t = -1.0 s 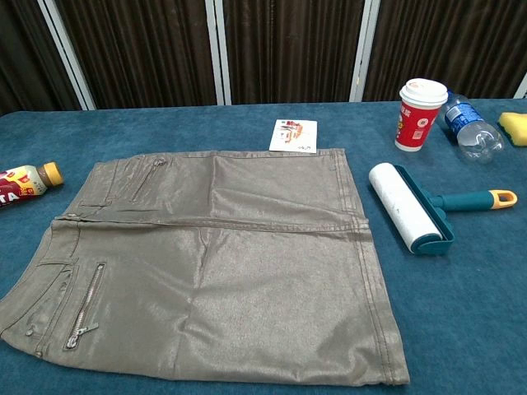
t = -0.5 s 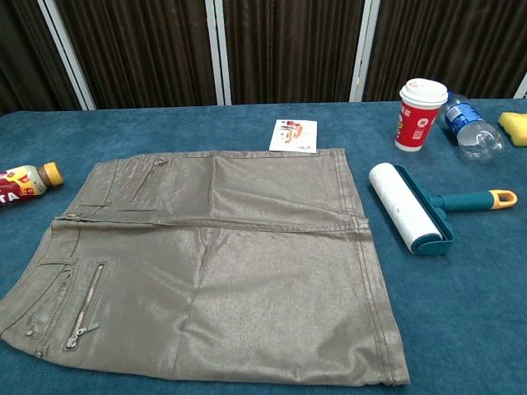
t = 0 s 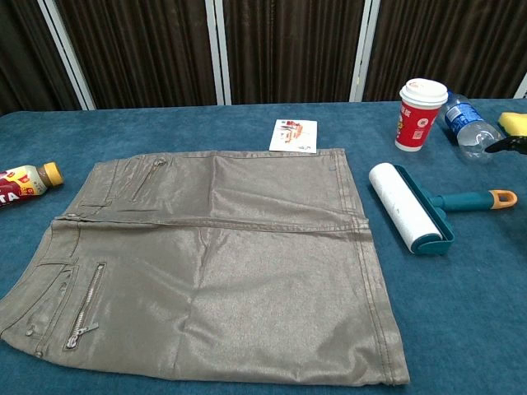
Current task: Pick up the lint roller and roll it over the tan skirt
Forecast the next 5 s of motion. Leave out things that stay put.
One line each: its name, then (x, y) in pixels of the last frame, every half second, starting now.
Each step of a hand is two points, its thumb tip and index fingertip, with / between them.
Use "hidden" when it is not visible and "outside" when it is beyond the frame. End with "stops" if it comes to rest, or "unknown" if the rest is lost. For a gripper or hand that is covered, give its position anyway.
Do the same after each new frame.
teal lint roller: (431, 207) (431, 207) (430, 207) (407, 190) (347, 190) (261, 248) (248, 272) (328, 214) (318, 223) (263, 267) (308, 229)
silver five-fingered robot hand: (525, 202)/(485, 151) (487, 215)/(450, 173) (467, 211)/(434, 190) (447, 182)/(427, 168) (387, 169)/(363, 158) (302, 201)/(279, 194) (287, 224)/(264, 216) (363, 177)/(341, 169) (355, 185)/(332, 176) (300, 224)/(275, 213) (344, 189)/(320, 180)

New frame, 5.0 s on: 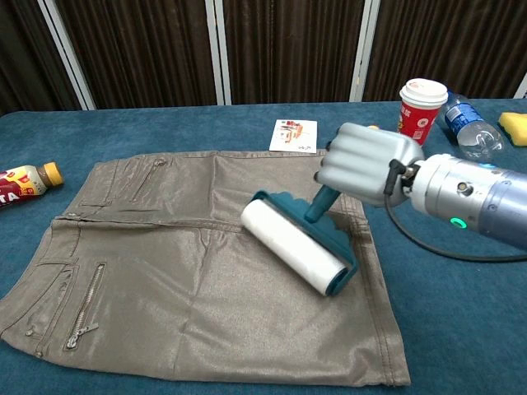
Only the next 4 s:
teal lint roller: (308, 229) (386, 193) (356, 207) (302, 246) (268, 278) (305, 247) (387, 202) (433, 196) (435, 200)
silver five-fingered robot hand: (344, 189)/(320, 180) (427, 161)/(403, 152) (394, 175)/(371, 165) (340, 207)/(316, 196) (306, 233)/(281, 221) (341, 209)/(318, 196) (428, 172)/(404, 161) (482, 173)/(451, 161) outside

